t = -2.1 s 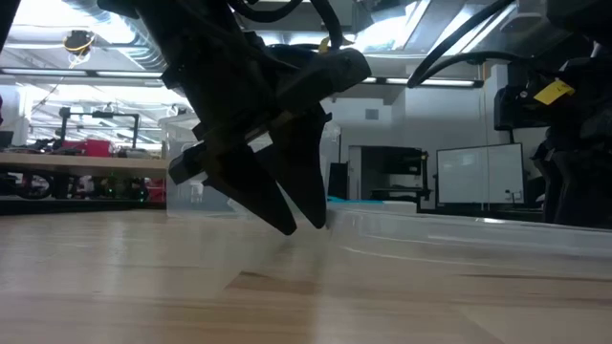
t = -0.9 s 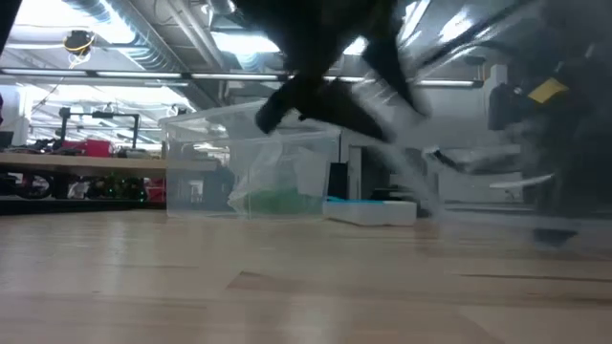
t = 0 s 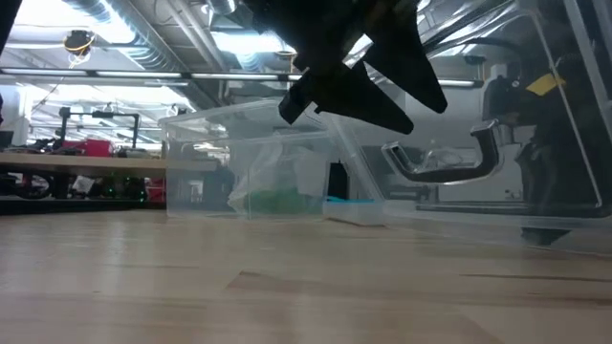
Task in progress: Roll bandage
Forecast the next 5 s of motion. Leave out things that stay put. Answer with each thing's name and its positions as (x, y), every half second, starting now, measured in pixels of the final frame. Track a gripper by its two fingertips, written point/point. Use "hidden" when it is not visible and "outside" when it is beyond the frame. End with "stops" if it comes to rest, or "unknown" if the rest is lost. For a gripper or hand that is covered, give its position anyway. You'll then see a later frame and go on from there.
clear plastic lid with black handle: (469, 129) (464, 122) (472, 128) (464, 125) (452, 120) (418, 122) (385, 122) (371, 117) (368, 122) (371, 122) (377, 117)
robot's left gripper: (414, 131)/(442, 113) (416, 104)/(439, 91) (417, 107)/(441, 93) (437, 94)/(465, 68) (407, 87)/(435, 55) (401, 92)/(431, 59) (417, 65)/(446, 29) (413, 19)/outside (411, 31)/(431, 5) (415, 16)/outside outside
robot's right gripper: (539, 245)/(529, 241) (543, 246)/(532, 243) (541, 245)/(531, 242) (539, 244)/(529, 242) (515, 230)/(503, 228) (468, 219)/(457, 217) (470, 243)/(457, 239) (467, 241)/(453, 236) (465, 242)/(450, 236) stops

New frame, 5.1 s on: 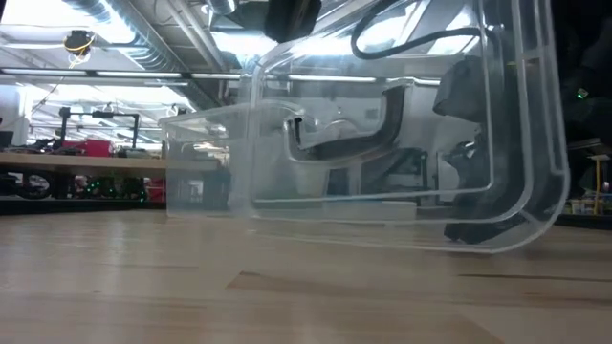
clear plastic lid with black handle: (378, 117) (371, 119) (364, 118) (367, 117) (359, 118) (351, 119) (326, 122) (300, 124) (300, 119) (271, 96) (248, 75)
robot's left gripper: outside outside outside outside outside outside outside (373, 5)/outside outside outside outside
robot's right gripper: (463, 243)/(448, 238) (463, 243)/(448, 238) (453, 238)/(440, 233) (452, 237)/(439, 232) (452, 237)/(439, 232) (452, 236)/(439, 231) (452, 236)/(439, 231) (451, 235)/(437, 230) (450, 235)/(436, 229) (427, 234)/(418, 233) (426, 127)/(408, 157)

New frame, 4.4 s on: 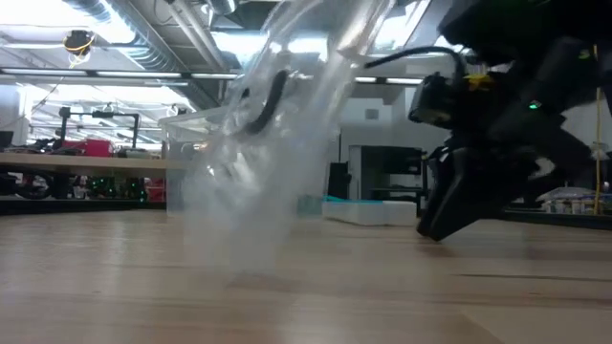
clear plastic lid with black handle: (275, 100) (253, 79) (212, 65) (172, 60) (172, 54) (172, 49) (188, 4) (198, 0) (208, 0) stops
robot's left gripper: outside outside outside outside (217, 23)/(217, 23) outside outside outside outside outside outside
robot's right gripper: (431, 234)/(422, 231) (433, 162)/(415, 185) (401, 117)/(387, 146) (354, 113)/(346, 137) (336, 129)/(335, 149) (331, 106)/(327, 138) (307, 19)/(296, 63) outside/(286, 10) outside outside outside

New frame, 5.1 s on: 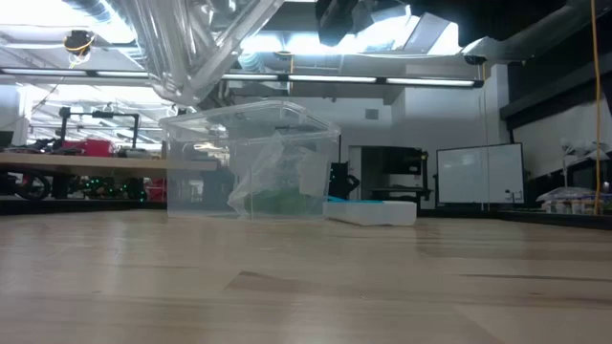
clear plastic lid with black handle: (206, 2) (218, 4) (298, 43) (320, 40) (323, 24) (311, 53) (301, 62) (289, 60) (284, 63) (290, 71) (296, 73)
clear plastic bin: (249, 161) (249, 161) (249, 161) (249, 161) (249, 161) (249, 161) (249, 161) (232, 162) (222, 163) stops
plastic bag with green contents: (275, 180) (275, 180) (275, 180) (275, 180) (275, 180) (275, 180) (275, 180) (259, 181) (248, 182) stops
robot's left gripper: outside outside outside outside outside outside outside outside (243, 31)/(245, 31) (236, 54)/(236, 54) (199, 33)/(199, 33)
robot's right gripper: outside outside outside (334, 34)/(334, 37) (335, 21)/(336, 24) (323, 53)/(323, 56) (311, 58)/(312, 60) (294, 49)/(295, 52) (287, 56)/(288, 58) (294, 68)/(295, 70) (301, 65)/(302, 68)

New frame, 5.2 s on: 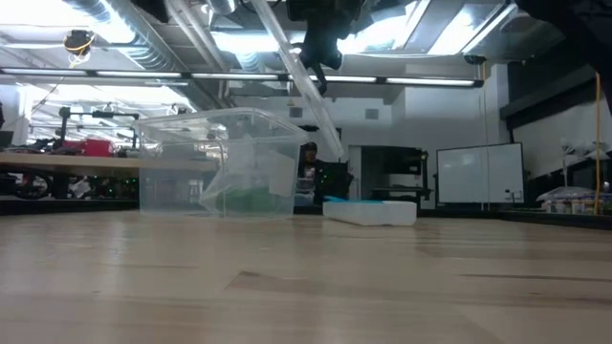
clear plastic lid with black handle: (298, 73) (298, 73) (294, 72) (292, 71) (304, 75) (321, 82) (314, 86) (306, 86) (304, 84) (305, 95) (306, 108)
clear plastic bin: (220, 163) (220, 163) (223, 162) (230, 159) (239, 149) (234, 165) (235, 166) (248, 167) (258, 167) (266, 167) (274, 166)
plastic bag with green contents: (246, 182) (246, 182) (248, 180) (256, 177) (260, 163) (252, 180) (252, 182) (263, 182) (273, 182) (280, 182) (287, 182)
white box with blue top: (369, 212) (369, 212) (369, 212) (369, 212) (369, 212) (369, 212) (369, 212) (369, 212) (373, 212) (379, 212) (385, 212)
robot's left gripper: (175, 26)/(175, 26) (110, 85)/(110, 85) (129, 127)/(130, 127) (164, 145)/(164, 145) (184, 152)/(184, 152) (184, 110)/(184, 110) (181, 137)/(182, 137) (202, 147)/(202, 147) (212, 143)/(212, 143) (220, 141)/(220, 141) (223, 139)/(223, 139)
robot's right gripper: (303, 63)/(303, 66) (302, 61)/(302, 64) (296, 55)/(296, 58) (297, 60)/(297, 63) (304, 63)/(304, 66) (327, 82)/(327, 84) (314, 85)/(315, 86) (313, 85)/(314, 86) (309, 83)/(309, 84) (306, 82)/(306, 83) (299, 86)/(299, 87)

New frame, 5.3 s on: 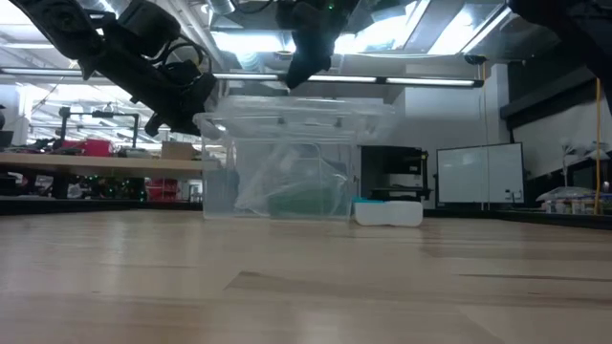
clear plastic lid with black handle: (306, 117) (310, 119) (310, 119) (310, 119) (310, 119) (309, 119) (307, 119) (306, 119) (293, 119) (286, 118) (286, 118)
robot's left gripper: (223, 140)/(223, 139) (221, 141)/(221, 141) (221, 140)/(221, 140) (221, 125)/(221, 125) (214, 115)/(214, 115) (214, 115)/(214, 115) (209, 127)/(209, 127) (213, 143)/(214, 143) (224, 143)/(224, 143) (225, 141)/(225, 141) (223, 128)/(223, 128)
robot's right gripper: (291, 83)/(293, 86) (290, 77)/(292, 80) (353, 75)/(354, 78) (362, 50)/(363, 54) (416, 59)/(417, 63) (437, 122)/(437, 124) (423, 139)/(424, 140) (397, 129)/(399, 131) (381, 145)/(384, 148) (365, 143)/(367, 146) (372, 148)/(375, 150)

